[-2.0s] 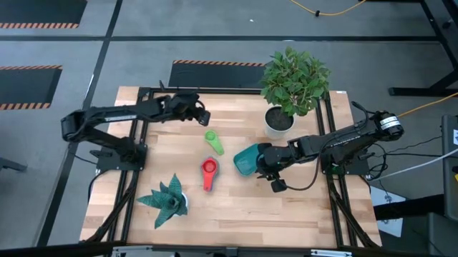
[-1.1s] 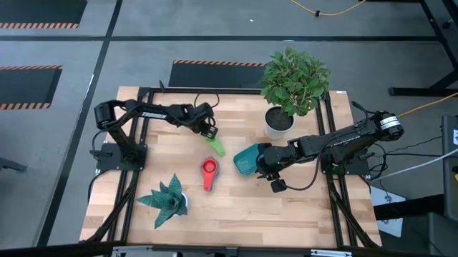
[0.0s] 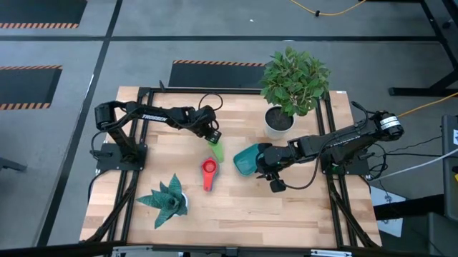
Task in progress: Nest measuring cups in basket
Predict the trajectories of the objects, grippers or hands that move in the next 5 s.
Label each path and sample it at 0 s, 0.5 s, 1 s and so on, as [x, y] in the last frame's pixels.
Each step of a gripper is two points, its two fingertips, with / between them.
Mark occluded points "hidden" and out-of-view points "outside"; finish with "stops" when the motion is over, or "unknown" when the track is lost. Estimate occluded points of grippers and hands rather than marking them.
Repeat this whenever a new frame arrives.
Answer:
green measuring cup: [216, 148] [217, 148] [217, 149] [213, 152] [213, 152] [215, 154] [210, 176] [209, 181] [207, 180] [205, 180] [203, 180]
red measuring cup: [208, 173] [208, 173] [208, 173] [205, 177] [205, 177] [205, 177] [205, 177] [205, 177] [204, 178] stops
gray measuring cup: [210, 171] [210, 171] [210, 171] [206, 176] [206, 176] [206, 176] [206, 176] [206, 176] [205, 176] stops
robot's left gripper: [211, 135]/[215, 137] [209, 140]/[212, 142] [209, 140]/[211, 142] [210, 142]/[210, 142] [212, 140]/[212, 140] [213, 144]/[213, 144] [205, 169]/[205, 169] [202, 171]/[202, 171] [202, 171]/[202, 171] [197, 171]/[198, 171] [196, 171]/[196, 171]

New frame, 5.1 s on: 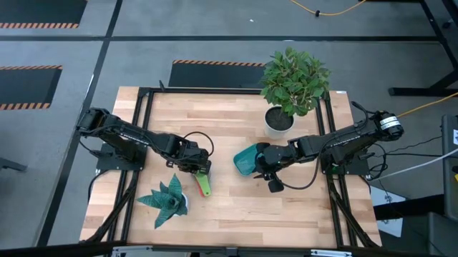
robot's left gripper: [195, 171]/[197, 171] [194, 169]/[198, 169] [192, 163]/[196, 164] [183, 151]/[186, 153] [181, 164]/[184, 166] [189, 182]/[191, 183] [187, 183]/[189, 184] [187, 183]/[190, 184] [187, 181]/[193, 184] [194, 185]/[201, 188] [202, 186]/[209, 189]

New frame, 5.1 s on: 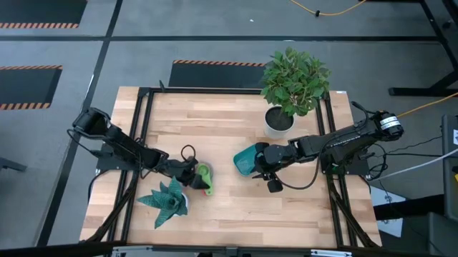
robot's right gripper: [252, 177]/[251, 173] [252, 177]/[251, 173] [252, 177]/[251, 173] [252, 178]/[251, 173] [252, 178]/[251, 173] [253, 178]/[251, 173] [253, 178]/[251, 173] [251, 177]/[249, 172] [248, 177]/[247, 172] [228, 176]/[227, 171] [221, 172]/[221, 167]

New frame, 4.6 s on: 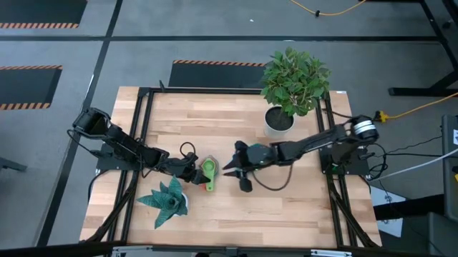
robot's right gripper: [224, 175]/[224, 170] [220, 170]/[220, 165] [220, 167]/[220, 162] [220, 167]/[220, 163] [219, 169]/[219, 164] [218, 174]/[218, 170] [217, 179]/[217, 175] stops

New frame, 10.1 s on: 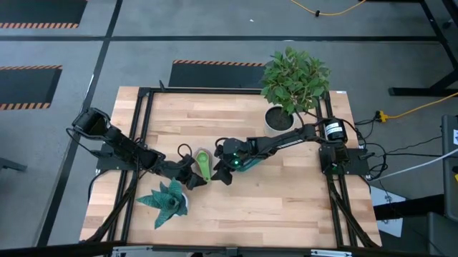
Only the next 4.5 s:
robot's left gripper: [204, 180]/[207, 183] [205, 176]/[209, 179] [205, 176]/[209, 179] [204, 175]/[208, 178] [197, 174]/[200, 178] [196, 172]/[197, 176] [196, 172]/[198, 176] [200, 176]/[202, 180] [203, 177]/[205, 182] [204, 176]/[206, 180]
robot's right gripper: [211, 178]/[214, 170] [210, 174]/[213, 164] [209, 159]/[212, 149] [213, 153]/[218, 143] stops

